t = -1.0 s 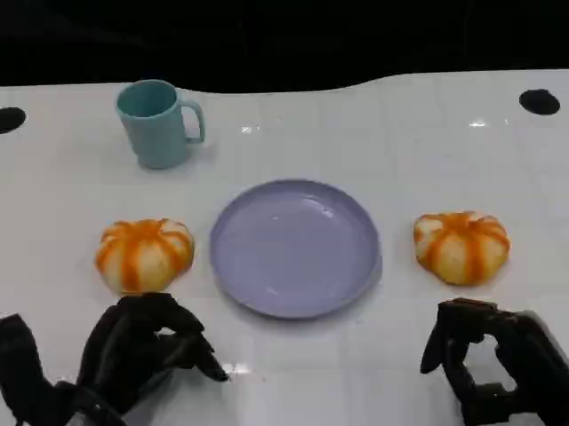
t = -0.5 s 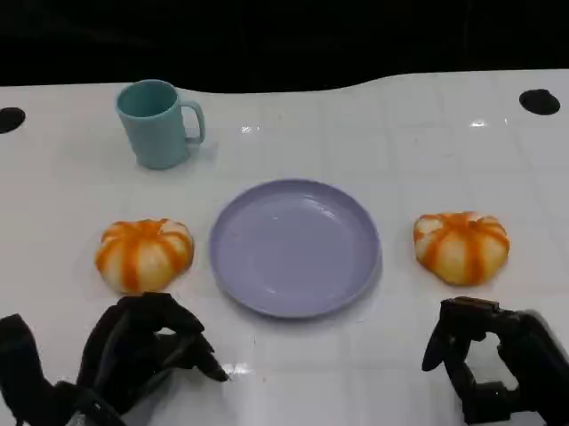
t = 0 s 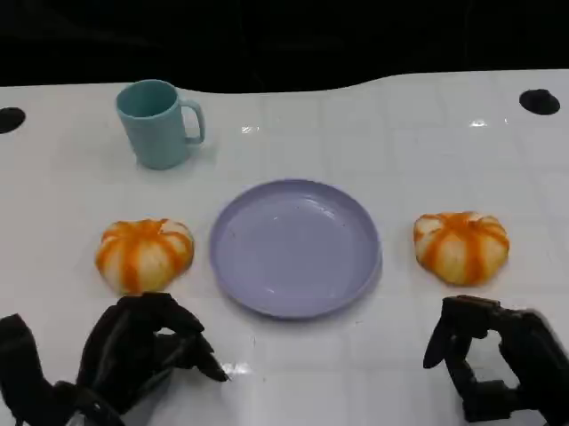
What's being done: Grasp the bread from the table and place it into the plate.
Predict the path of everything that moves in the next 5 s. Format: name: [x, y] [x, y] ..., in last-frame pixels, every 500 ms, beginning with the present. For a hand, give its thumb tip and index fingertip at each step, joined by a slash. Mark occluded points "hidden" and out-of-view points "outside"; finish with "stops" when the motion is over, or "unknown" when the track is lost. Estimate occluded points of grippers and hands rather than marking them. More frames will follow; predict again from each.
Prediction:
orange striped bread: [461, 248] [461, 248] [461, 248] [461, 248] [461, 248] [461, 248] [457, 242] [457, 237] [461, 233] [457, 219] [409, 189]
right robot hand: [447, 351]/[426, 367] [443, 339]/[421, 311] [438, 327]/[417, 256] [458, 322]/[432, 215] [453, 311]/[409, 210] [462, 303]/[413, 216] [460, 288]/[417, 213] [455, 278]/[422, 213] [454, 269]/[430, 216] [445, 255]/[428, 208] [400, 231]/[383, 181]

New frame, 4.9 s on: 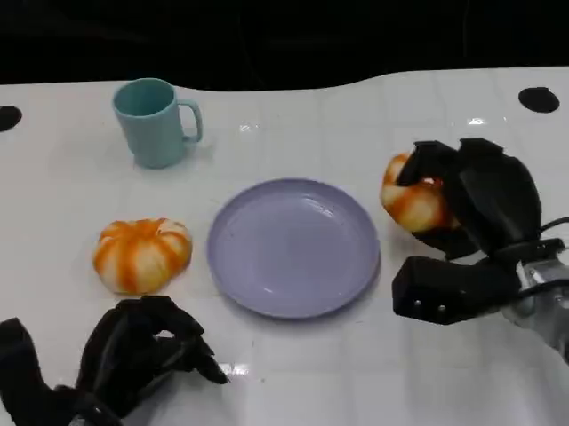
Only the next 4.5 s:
orange striped bread: [424, 193] [351, 176] [332, 212] [311, 231] [295, 248] [287, 270] stops
right robot hand: [413, 233]/[397, 184] [348, 220]/[326, 171] [344, 246]/[301, 203] [325, 262]/[281, 208] [303, 255]/[274, 177] [313, 257]/[283, 170] [352, 284]/[318, 222] [397, 317]/[370, 303] [430, 349]/[412, 361] [442, 353]/[424, 363]

